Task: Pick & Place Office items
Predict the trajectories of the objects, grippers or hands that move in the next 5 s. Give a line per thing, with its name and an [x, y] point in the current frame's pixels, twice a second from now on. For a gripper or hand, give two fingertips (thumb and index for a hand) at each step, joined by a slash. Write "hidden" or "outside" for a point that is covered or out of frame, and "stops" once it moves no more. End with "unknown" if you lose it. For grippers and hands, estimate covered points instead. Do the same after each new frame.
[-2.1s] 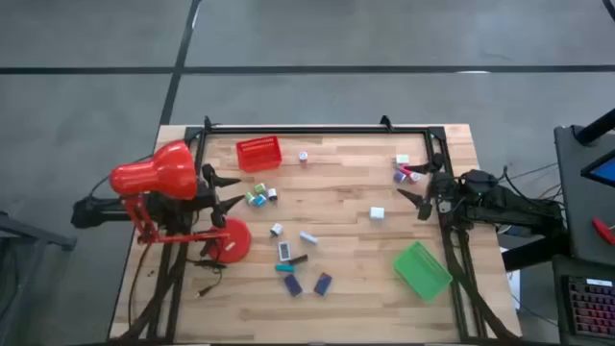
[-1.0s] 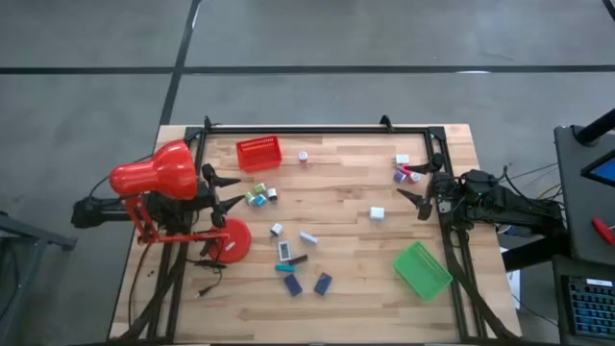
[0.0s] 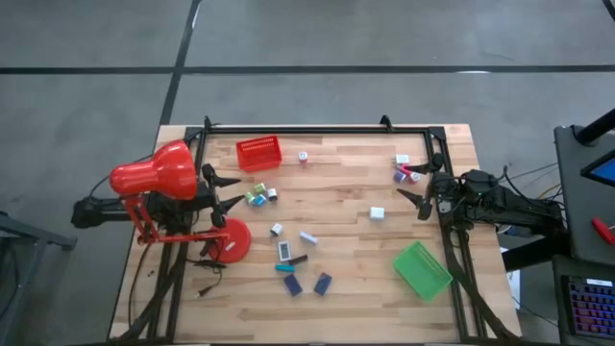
robot's right gripper: [396, 190]/[402, 169] [396, 190]/[402, 169] [400, 177]/[408, 158] [394, 171]/[403, 153] [384, 169]/[396, 155] [395, 172]/[410, 160] [397, 179]/[411, 165] [399, 179]/[414, 165] [395, 179]/[409, 165] [399, 195]/[413, 183] [392, 189]/[406, 176]

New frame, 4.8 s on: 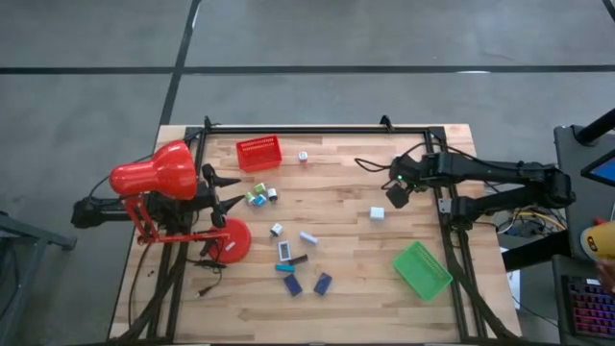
human hand: [608, 259]/[597, 262] [605, 241]/[591, 236] outside outside outside outside outside outside outside outside outside
robot's right gripper: [396, 190]/[411, 178] [390, 188]/[403, 175] [394, 188]/[407, 176] [393, 186]/[406, 174] [390, 183]/[403, 171] [389, 187]/[401, 176] [390, 187]/[402, 177] [394, 185]/[400, 180] stops

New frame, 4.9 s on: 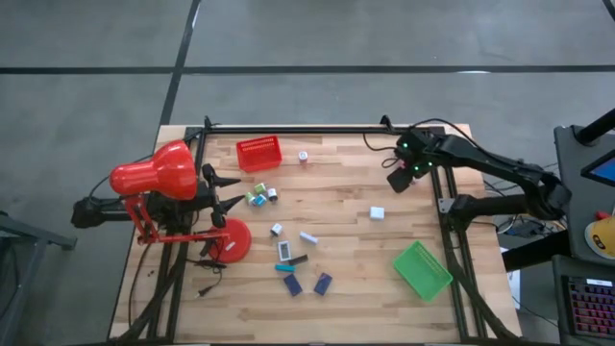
robot's right gripper: [396, 179]/[402, 175] [396, 195]/[401, 191] [391, 212]/[398, 208] [395, 235]/[402, 231] [407, 259]/[415, 255] [412, 268]/[421, 264] [411, 274]/[420, 270] [409, 275]/[418, 272] [406, 278]/[414, 274] stops

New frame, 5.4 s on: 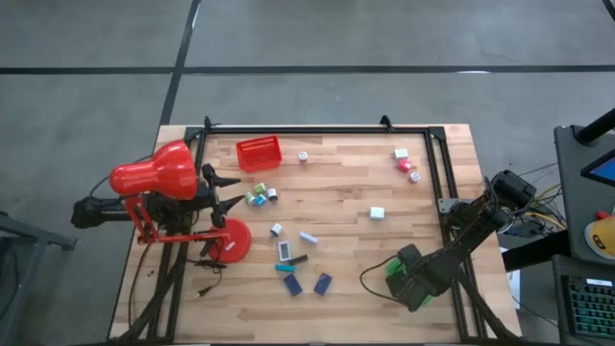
robot's right gripper: [403, 279]/[418, 272] [405, 278]/[419, 272] [415, 231]/[430, 226] [414, 195]/[429, 191] [408, 182]/[424, 178] [408, 174]/[422, 171] [408, 180]/[422, 179] [406, 179]/[419, 178] stops

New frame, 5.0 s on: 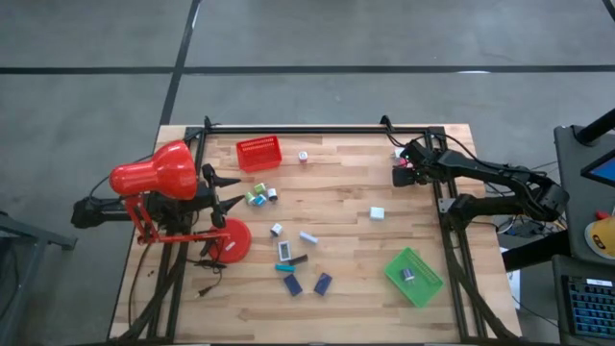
robot's right gripper: [409, 179]/[416, 178] [407, 175]/[415, 175] [405, 186]/[413, 184] [403, 213]/[412, 212] [418, 251]/[427, 250] [418, 278]/[428, 277] [418, 285]/[428, 284] [415, 285]/[425, 284] [414, 287]/[424, 285] [411, 288]/[424, 285] [417, 279]/[431, 276]

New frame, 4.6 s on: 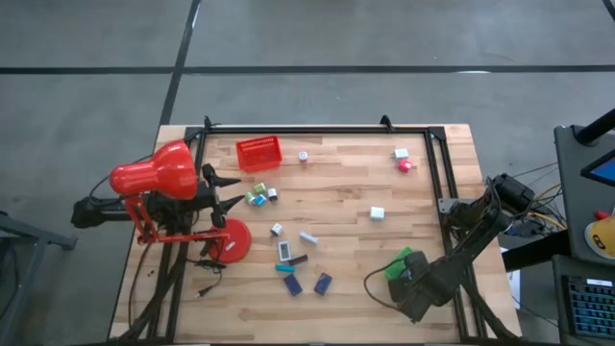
robot's right gripper: [410, 287]/[424, 284] [420, 269]/[434, 267] [417, 208]/[428, 207] [409, 175]/[419, 172] [402, 169]/[411, 164] [405, 166]/[412, 160] [404, 167]/[411, 161] [402, 171]/[409, 165] stops

